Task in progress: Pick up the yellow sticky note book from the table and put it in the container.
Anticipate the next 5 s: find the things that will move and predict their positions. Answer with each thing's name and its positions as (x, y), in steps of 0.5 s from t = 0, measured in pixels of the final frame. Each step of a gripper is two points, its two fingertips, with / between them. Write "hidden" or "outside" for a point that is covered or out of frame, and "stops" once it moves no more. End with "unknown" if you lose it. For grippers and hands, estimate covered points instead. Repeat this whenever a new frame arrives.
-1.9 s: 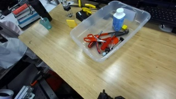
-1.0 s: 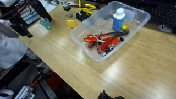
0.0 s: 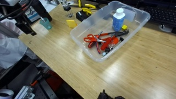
yellow sticky note book: (72, 24) (72, 24) (72, 24) (72, 24) (72, 24) (72, 24) (72, 24) (72, 23) (71, 21) (70, 17) (75, 13)
gripper: (36, 33)/(31, 23) (52, 26)/(52, 15) (60, 24)/(61, 13) (60, 24)/(61, 13) (67, 24)/(69, 14) (70, 25)/(72, 16) (71, 28)/(73, 20) (73, 28)/(74, 22) (73, 23)/(73, 22) (68, 19)/(68, 18) (75, 14)/(75, 13)

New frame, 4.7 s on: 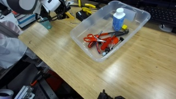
yellow sticky note book: (70, 15) (77, 11) (84, 8) (81, 11) (79, 17) (83, 17) (105, 20) (123, 22) (126, 24) (128, 26) (125, 31)
gripper: (68, 17)/(68, 16) (77, 13)/(78, 11) (84, 8)/(85, 7) (81, 12)/(81, 11) (80, 17)/(80, 15) (80, 17)/(80, 15) (92, 15)/(92, 13) (122, 23)/(123, 21) (125, 30)/(127, 29) (128, 27)/(129, 25) (121, 23)/(128, 15)

